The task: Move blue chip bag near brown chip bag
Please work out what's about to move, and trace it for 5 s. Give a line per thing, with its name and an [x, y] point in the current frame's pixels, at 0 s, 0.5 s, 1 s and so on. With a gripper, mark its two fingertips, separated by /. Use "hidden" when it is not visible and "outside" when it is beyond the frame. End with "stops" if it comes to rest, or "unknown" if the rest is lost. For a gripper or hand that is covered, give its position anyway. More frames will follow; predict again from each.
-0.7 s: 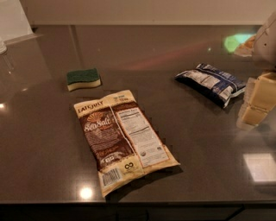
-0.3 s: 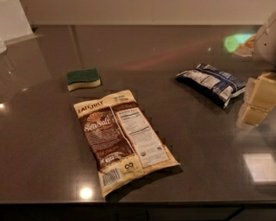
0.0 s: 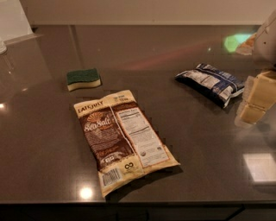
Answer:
blue chip bag: [212, 84] [212, 84] [212, 84] [212, 84] [212, 84] [212, 84] [212, 84] [212, 84] [211, 82] [206, 79] [196, 78]
robot gripper: [241, 124]/[238, 51] [231, 113]/[246, 49] [221, 104]/[248, 48] [212, 98]/[247, 49] [211, 96]/[245, 53] [214, 95]/[245, 56] [213, 95]/[243, 58] [212, 95]/[238, 62] [212, 94]/[231, 68] [212, 89]/[220, 75] [205, 84]/[211, 74]

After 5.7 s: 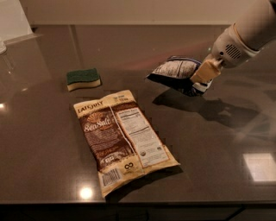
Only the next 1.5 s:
blue chip bag: [182, 76] [175, 84] [174, 101] [174, 115]
robot gripper: [192, 80]/[198, 70] [188, 89]/[194, 77] [184, 98]/[189, 83] [182, 104]/[186, 87]

